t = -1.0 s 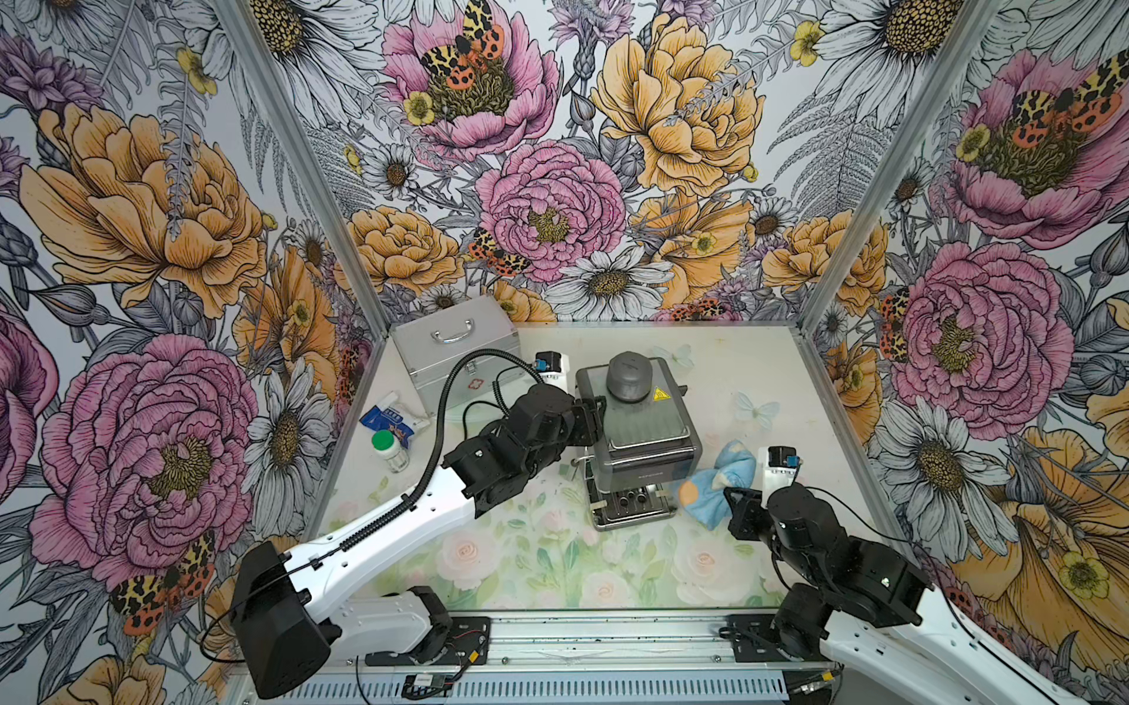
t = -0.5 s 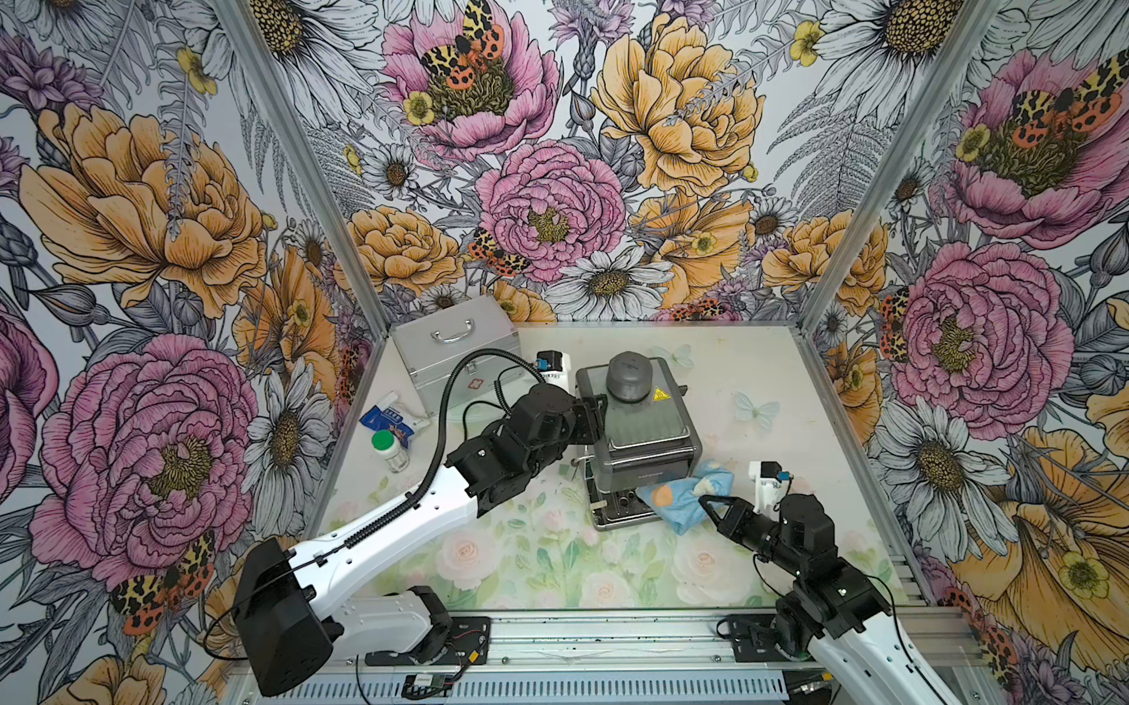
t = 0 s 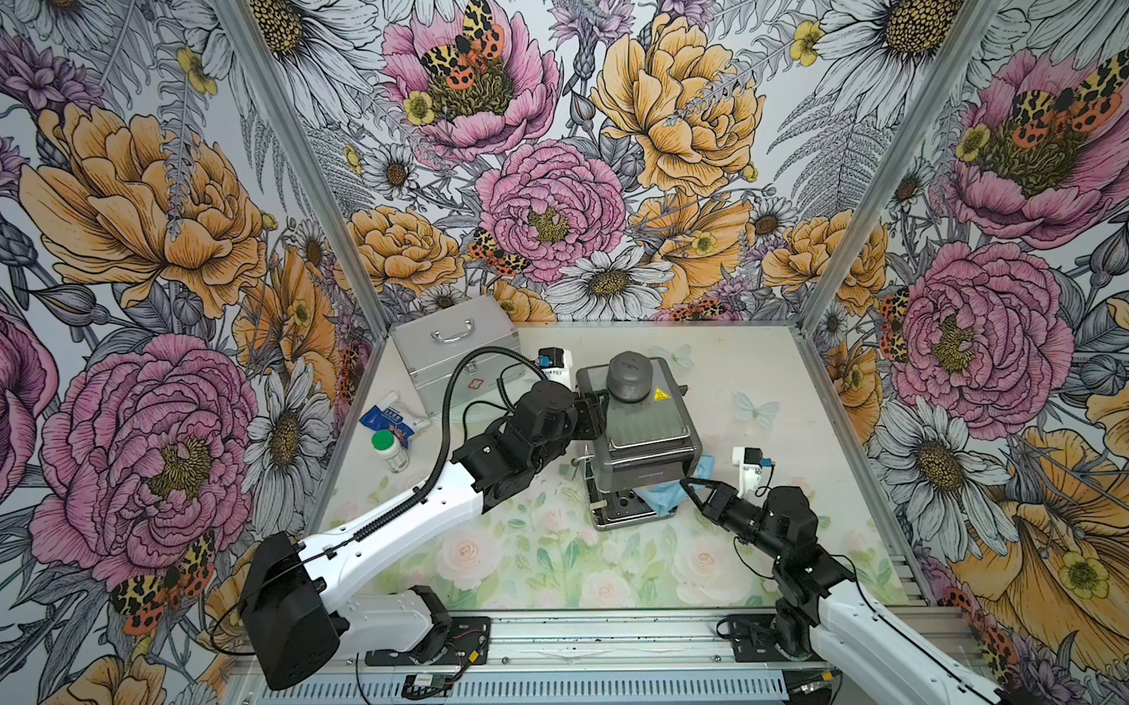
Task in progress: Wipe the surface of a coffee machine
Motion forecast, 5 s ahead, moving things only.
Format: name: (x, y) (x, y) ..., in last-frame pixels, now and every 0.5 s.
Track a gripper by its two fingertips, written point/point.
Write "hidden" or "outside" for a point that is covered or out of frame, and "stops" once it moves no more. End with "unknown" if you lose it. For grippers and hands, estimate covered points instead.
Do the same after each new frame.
light blue cloth: (674, 485) (649, 486) (628, 488) (607, 488) (605, 488) (632, 488) (605, 487) (611, 486) (626, 489) (606, 495) (625, 490)
robot's right gripper: (681, 481)/(682, 482) (662, 469)/(662, 470) (643, 466)/(645, 467) (619, 470)/(620, 470) (629, 469)/(630, 470) (654, 462)/(655, 462) (619, 461)/(621, 462) (625, 464)/(627, 465) (655, 467)/(657, 468) (615, 478)/(616, 478) (650, 483)/(652, 484)

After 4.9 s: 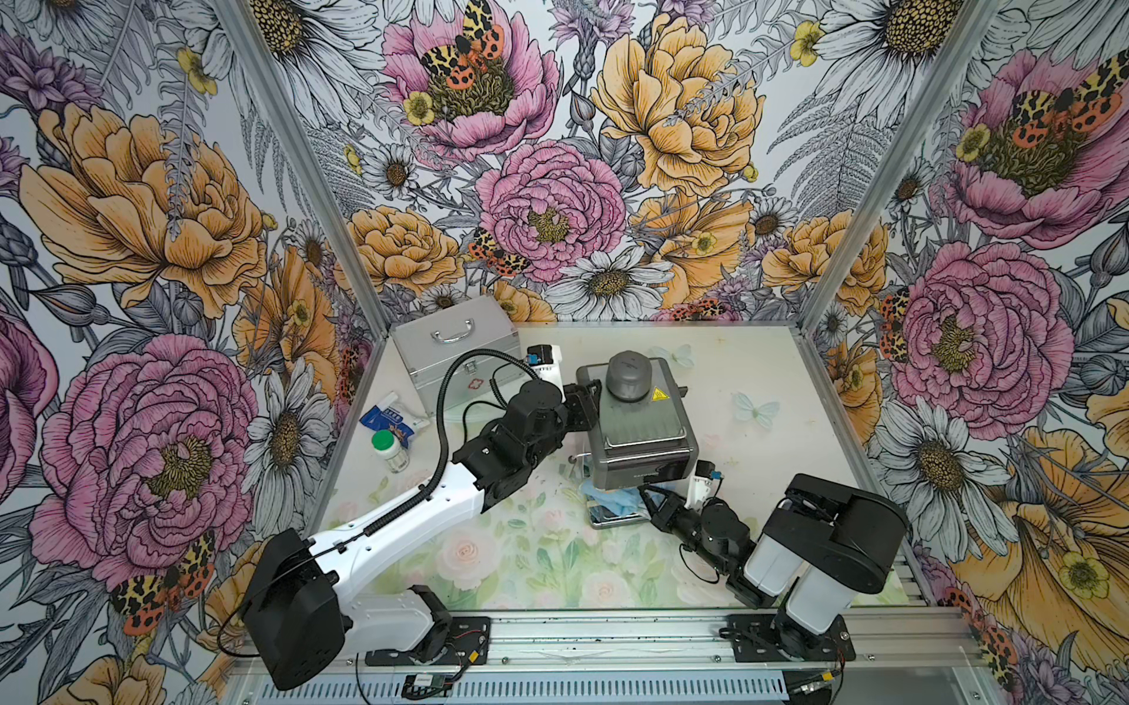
light blue cloth: (612, 495) (675, 470) (720, 464) (700, 479) (703, 461) (714, 434) (715, 440) stops
robot's left gripper: (578, 388)/(601, 385) (578, 392)/(601, 390) (576, 394)/(599, 393) (572, 397)/(596, 395) (551, 394)/(592, 396) (515, 393)/(566, 392) (451, 372)/(507, 366) (428, 378)/(482, 366) (422, 419)/(470, 415) (420, 422)/(465, 416) (422, 407)/(466, 402)
robot's right gripper: (642, 485)/(643, 486) (669, 471)/(671, 472) (727, 469)/(730, 470) (698, 481)/(701, 481) (712, 425)/(716, 426) (698, 420)/(717, 426) (740, 374)/(792, 386) (743, 381)/(793, 389) (724, 432)/(770, 428) (737, 421)/(784, 426) (745, 407)/(792, 416)

